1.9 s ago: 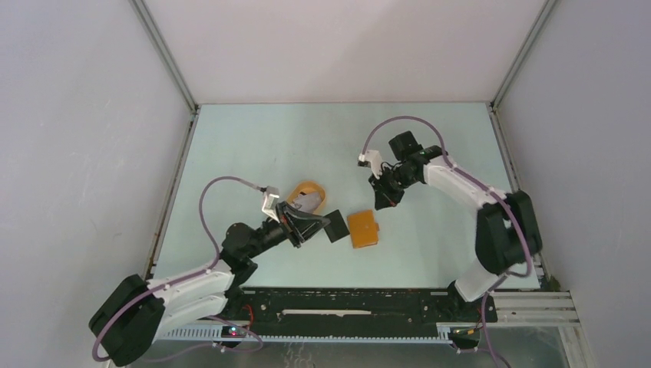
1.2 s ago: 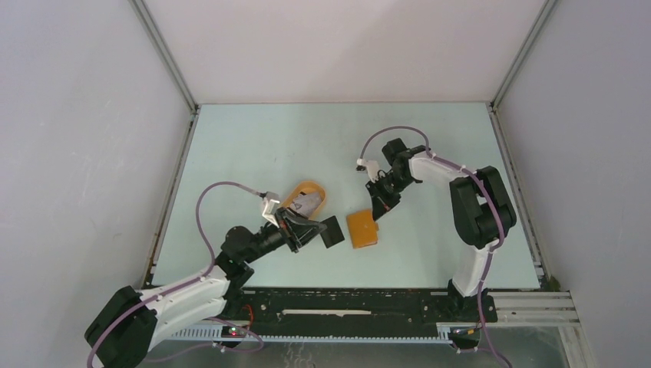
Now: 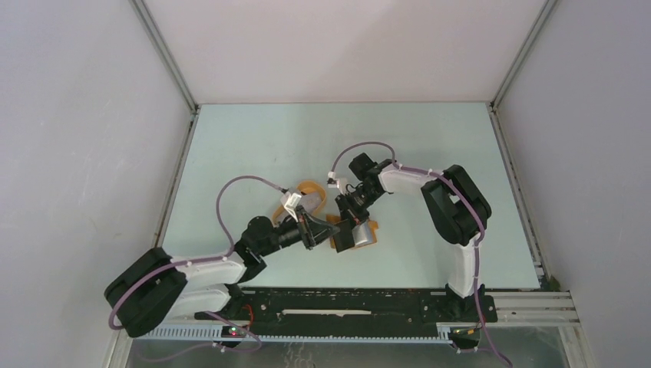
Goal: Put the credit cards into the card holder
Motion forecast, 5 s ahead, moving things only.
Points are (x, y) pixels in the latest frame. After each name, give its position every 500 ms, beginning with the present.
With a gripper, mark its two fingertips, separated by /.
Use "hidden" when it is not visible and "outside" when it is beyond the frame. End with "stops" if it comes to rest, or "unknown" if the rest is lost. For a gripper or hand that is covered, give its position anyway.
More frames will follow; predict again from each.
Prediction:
black credit card: (343, 237) (344, 236) (341, 233) (339, 230) (339, 230) (337, 228) (333, 227) (327, 229) (328, 237) (336, 238) (336, 236)
robot's left gripper: (339, 228)/(339, 228) (341, 226)/(341, 226) (335, 222)/(335, 222) (334, 221)/(334, 221) (334, 220)/(334, 220) (333, 220)/(333, 220) (328, 219)/(328, 219) (319, 221)/(319, 221) (325, 229)/(325, 229) (333, 229)/(333, 229) (332, 225)/(332, 225)
robot's right gripper: (342, 236)/(342, 236) (344, 230)/(344, 230) (358, 214)/(358, 214) (363, 217)/(366, 215) (361, 222)/(364, 220) (353, 223)/(355, 222) (347, 227)/(349, 227) (339, 228)/(341, 229) (337, 229)/(338, 229) (341, 228)/(341, 228) (343, 224)/(343, 224)

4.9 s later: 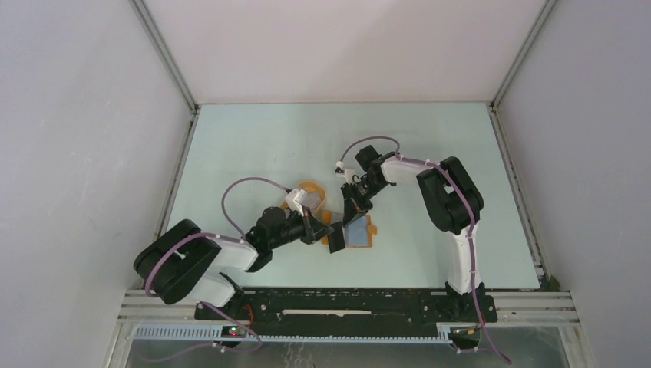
black credit card: (336, 237) (336, 228) (336, 224) (336, 227) (336, 228) (338, 229) (339, 229) (338, 225) (340, 224) (342, 227) (347, 231)
robot's left gripper: (333, 228)/(333, 228) (332, 218)/(332, 218) (332, 215)/(332, 215) (331, 218)/(331, 218) (331, 220)/(331, 220) (333, 220)/(333, 220) (334, 220)/(334, 220) (332, 216)/(332, 216) (334, 215)/(334, 215) (338, 219)/(338, 219) (342, 222)/(342, 222)
robot's right gripper: (344, 225)/(344, 225) (343, 224)/(343, 224) (344, 222)/(345, 221) (351, 207)/(352, 207) (354, 207)/(355, 206) (357, 222)/(357, 221) (360, 226)/(360, 225) stops

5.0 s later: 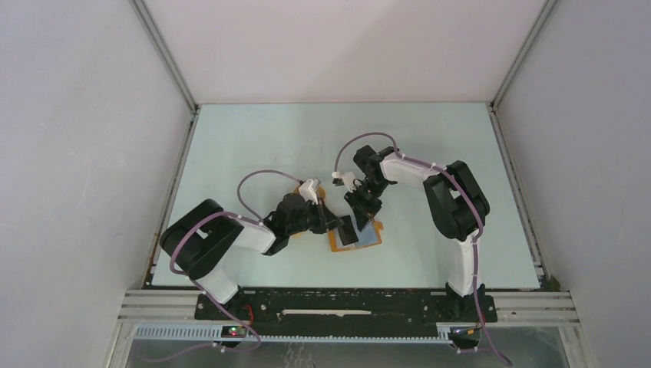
robot's left gripper: (343, 222)/(343, 222) (344, 222)/(344, 222) (345, 222)/(345, 222) (349, 216)/(349, 216) (346, 220)/(346, 220) (346, 224)/(346, 224) (351, 225)/(351, 225) (352, 226)/(353, 225) stops
robot's right gripper: (360, 229)/(361, 229) (361, 227)/(362, 226) (374, 214)/(376, 212) (376, 220)/(378, 218) (375, 222)/(377, 220) (375, 222)/(377, 220) (374, 222)/(376, 221) (374, 221)/(377, 219) (366, 222)/(367, 218) (351, 250)/(350, 247) (348, 238)/(348, 238)

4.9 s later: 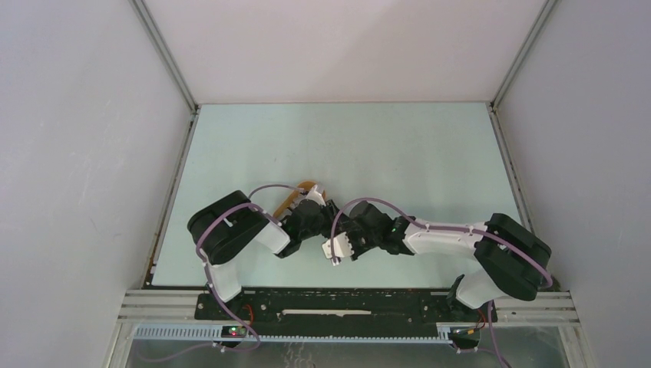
robot's right gripper: (347, 240)/(347, 240) (355, 234)/(355, 234) (358, 233)/(358, 232) (350, 239)/(350, 239) (361, 231)/(361, 231) (364, 229)/(363, 207) (368, 221)/(374, 213) (370, 222)/(378, 216) stops

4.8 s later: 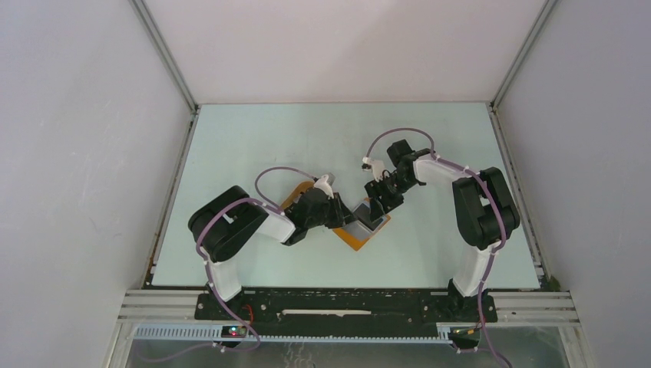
black credit card: (369, 216) (369, 216) (369, 216) (365, 218) (360, 221) (355, 224) (351, 225) (346, 228) stops
robot's left gripper: (354, 217)/(356, 217) (354, 217)/(356, 217) (354, 217)/(356, 217) (352, 216)/(355, 216) (347, 219)/(351, 218) (344, 219)/(357, 216) (341, 220)/(355, 216) (335, 220)/(350, 215) (334, 221)/(350, 217) (335, 222)/(351, 219) (345, 219)/(360, 218)
robot's right gripper: (372, 220)/(380, 215) (373, 219)/(382, 213) (374, 219)/(382, 214) (370, 218)/(376, 215) (365, 223)/(369, 221) (363, 222)/(364, 222) (359, 222)/(360, 222) (353, 224)/(354, 224) (358, 218)/(361, 217) (358, 213)/(361, 210) (358, 216)/(363, 216)

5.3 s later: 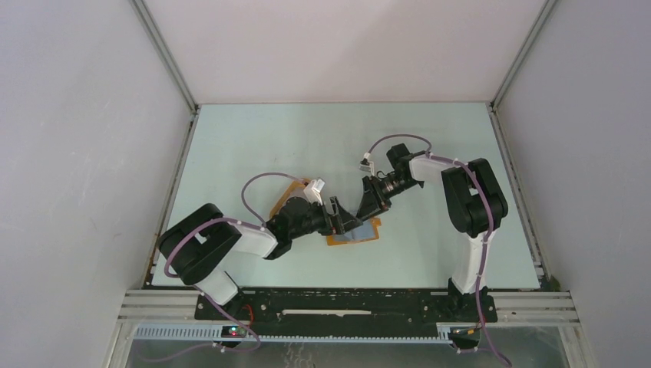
robot's left gripper: (346, 223)/(361, 222) (348, 221)/(363, 220) (348, 221)/(363, 221) (348, 221)/(363, 221) (348, 221)/(363, 221) (347, 219)/(362, 219) (326, 210)/(346, 213) (293, 198)/(317, 202) (280, 193)/(300, 195) (260, 210)/(277, 205) (269, 218)/(280, 213)
robot's right gripper: (357, 218)/(361, 218) (354, 220)/(359, 221) (351, 222)/(356, 223) (349, 225)/(355, 226) (350, 225)/(355, 226) (353, 226)/(359, 226) (356, 223)/(362, 222) (367, 207)/(373, 201) (343, 188)/(346, 179) (293, 194)/(299, 187) (288, 213)/(296, 206)

